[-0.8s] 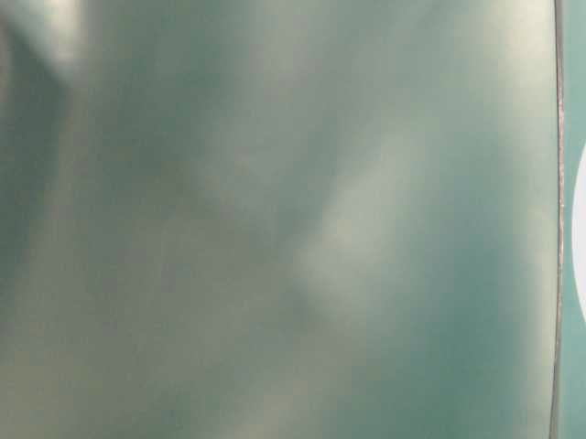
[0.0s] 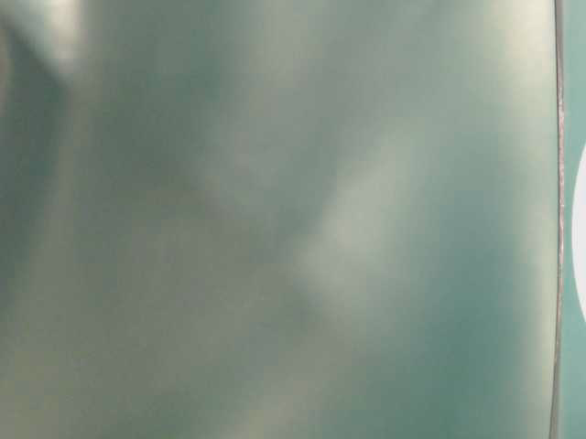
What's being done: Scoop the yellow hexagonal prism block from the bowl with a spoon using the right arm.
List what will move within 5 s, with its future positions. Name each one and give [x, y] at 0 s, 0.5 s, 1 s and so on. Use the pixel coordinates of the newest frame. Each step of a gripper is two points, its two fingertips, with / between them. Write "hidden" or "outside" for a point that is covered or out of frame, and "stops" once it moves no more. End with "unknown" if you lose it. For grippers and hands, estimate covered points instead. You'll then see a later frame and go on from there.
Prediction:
robot's right gripper: outside outside outside outside outside outside outside outside outside outside/[516, 12] [492, 69]/[492, 77]

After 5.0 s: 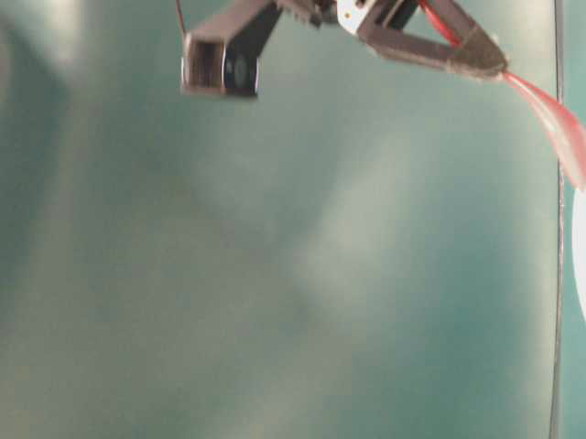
red spoon: [525, 91] [555, 115] [581, 114] [584, 138] [584, 169] [584, 202] [584, 223] [584, 223] [538, 211] [432, 177] [387, 163]
yellow hexagonal block: hidden hidden hidden hidden hidden hidden hidden hidden [528, 292] [443, 252] [394, 231]
robot's right gripper: [493, 71]/[493, 78] [539, 99]/[534, 107] outside outside outside outside outside/[581, 214] [581, 223]/[566, 215] [541, 197]/[528, 191] [405, 148]/[407, 148] [364, 129]/[370, 132]

